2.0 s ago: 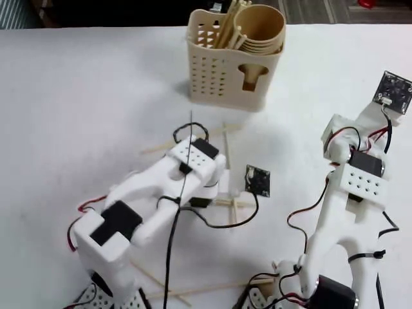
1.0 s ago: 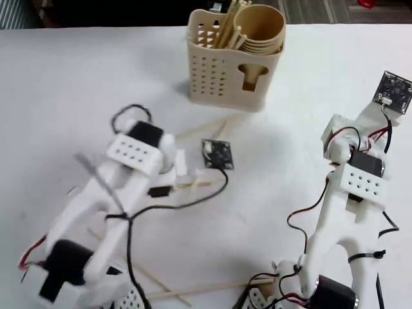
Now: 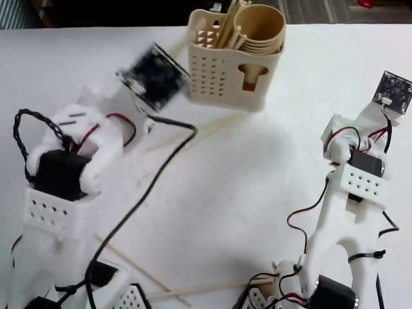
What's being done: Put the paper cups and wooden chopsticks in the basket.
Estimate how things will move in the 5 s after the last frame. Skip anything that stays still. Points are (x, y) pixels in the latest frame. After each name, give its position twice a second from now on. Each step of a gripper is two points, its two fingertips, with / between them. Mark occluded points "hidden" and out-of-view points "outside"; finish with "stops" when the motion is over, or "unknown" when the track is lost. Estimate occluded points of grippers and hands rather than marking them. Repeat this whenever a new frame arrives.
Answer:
wooden chopstick: (142, 82) (193, 29) (212, 26) (208, 37) stops
left gripper: (138, 80)/(143, 84) (192, 24)/(196, 27) (212, 15)/(216, 17) (193, 27)/(212, 35) (144, 46)/(168, 55) (83, 69)/(107, 74) (52, 101)/(76, 101) (41, 140)/(64, 136) (58, 157)/(80, 154) stops
right gripper: (335, 127)/(351, 134) (335, 127)/(351, 134) (335, 127)/(351, 134) (335, 127)/(351, 134) (328, 126)/(346, 131) (275, 137)/(291, 130) (222, 152)/(229, 133) (190, 164)/(182, 137) (182, 165)/(173, 136) (180, 162)/(172, 137) (179, 158)/(173, 143)

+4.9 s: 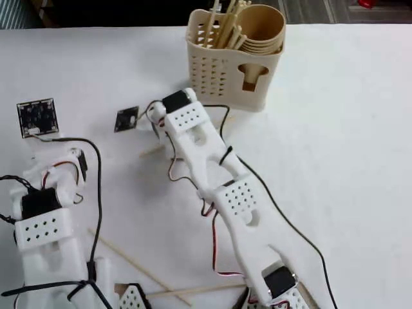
wooden chopstick: (189, 136) (193, 154) (190, 164) (190, 164) (189, 164) (194, 153) (199, 143) (195, 89) (206, 42) hidden (227, 19)
wooden chopstick: (183, 154) (187, 158) (185, 165) (185, 165) (185, 165) (191, 155) (198, 144) (194, 90) (206, 43) hidden (229, 19)
right gripper: (179, 158)/(173, 140) (177, 159)/(175, 153) (178, 141)/(173, 127) (176, 152)/(168, 130) (171, 170)/(167, 153) (177, 156)/(174, 145) (183, 142)/(181, 136) (195, 92)/(197, 88) (212, 38)/(216, 36) (230, 10)/(235, 9) (227, 12)/(232, 10)

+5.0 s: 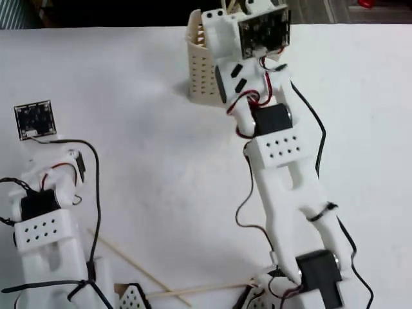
wooden chopstick: (227, 19) hidden hidden (200, 46) stops
wooden chopstick: (229, 19) hidden hidden (225, 41) stops
left gripper: (58, 161)/(80, 158) (58, 161)/(80, 158) (58, 161)/(80, 158) (53, 162)/(76, 158) (49, 163)/(71, 158) (46, 164)/(68, 159) (43, 165)/(65, 159) (40, 165)/(62, 159) (40, 165)/(62, 159) (37, 167)/(59, 160) (34, 169)/(56, 161)
right gripper: (227, 12)/(232, 10) (217, 9)/(223, 8) (205, 6)/(225, 8) (217, 20)/(242, 20) (194, 133)/(213, 121) (179, 195)/(193, 177) (169, 238)/(178, 217) (158, 280)/(164, 258) (157, 291)/(163, 267) (156, 293)/(162, 271) (153, 294)/(158, 275)

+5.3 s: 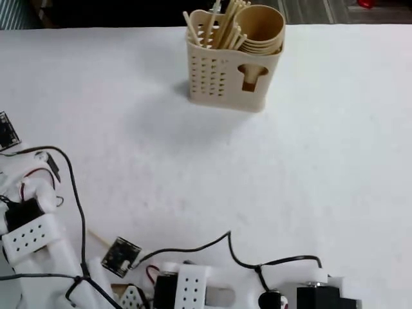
wooden chopstick: hidden hidden hidden (203, 287) (203, 287) (203, 287) (203, 287) (203, 287) (203, 287) (200, 281) (196, 275)
left gripper: (32, 169)/(54, 162) (36, 168)/(58, 161) (40, 166)/(62, 159) (44, 164)/(66, 158) (52, 159)/(75, 155) (114, 167)/(132, 176) (154, 223)/(156, 240) (173, 269)/(166, 288) (175, 286)/(171, 300) (179, 279)/(176, 290) (184, 272)/(182, 280)
right gripper: (152, 295)/(156, 278) (156, 290)/(161, 274) (159, 285)/(165, 270) (163, 280)/(169, 267) (175, 234)/(185, 218) (253, 159)/(271, 154) (304, 144)/(322, 148) (331, 145)/(348, 152) (337, 145)/(354, 154) stops

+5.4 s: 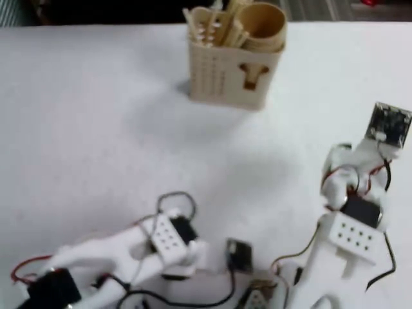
wooden chopstick: (193, 270) hidden hidden hidden hidden hidden hidden (222, 39) stops
left gripper: (187, 267)/(186, 272) (177, 207)/(178, 212) (178, 134)/(181, 139) (197, 44)/(202, 47) (215, 18)/(219, 21) (217, 28)/(229, 35) (206, 41)/(224, 49) (175, 49)/(197, 55) (125, 59)/(147, 61) (84, 72)/(106, 72) (53, 121)/(76, 118)
right gripper: (339, 148)/(356, 155) (339, 148)/(356, 155) (339, 148)/(356, 156) (338, 149)/(355, 156) (337, 151)/(354, 158) (337, 151)/(354, 158) (337, 151)/(354, 158) (336, 151)/(353, 158) (319, 150)/(337, 154) (247, 145)/(264, 135) (173, 140)/(178, 119)

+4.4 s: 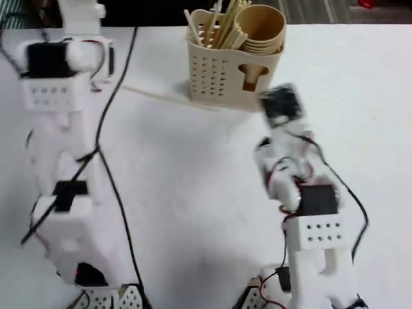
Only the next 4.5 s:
left gripper: (90, 62)/(113, 62) (59, 111)/(82, 109) (56, 144)/(78, 141) (71, 166)/(93, 164) (72, 167)/(94, 165) stops
right gripper: (261, 145)/(281, 138) (188, 141)/(195, 122) (156, 133)/(159, 110) (153, 123)/(154, 101) (156, 128)/(158, 106) (159, 136)/(158, 114) (160, 120)/(161, 99) (175, 123)/(172, 100) (189, 125)/(183, 103) (203, 126)/(195, 104)

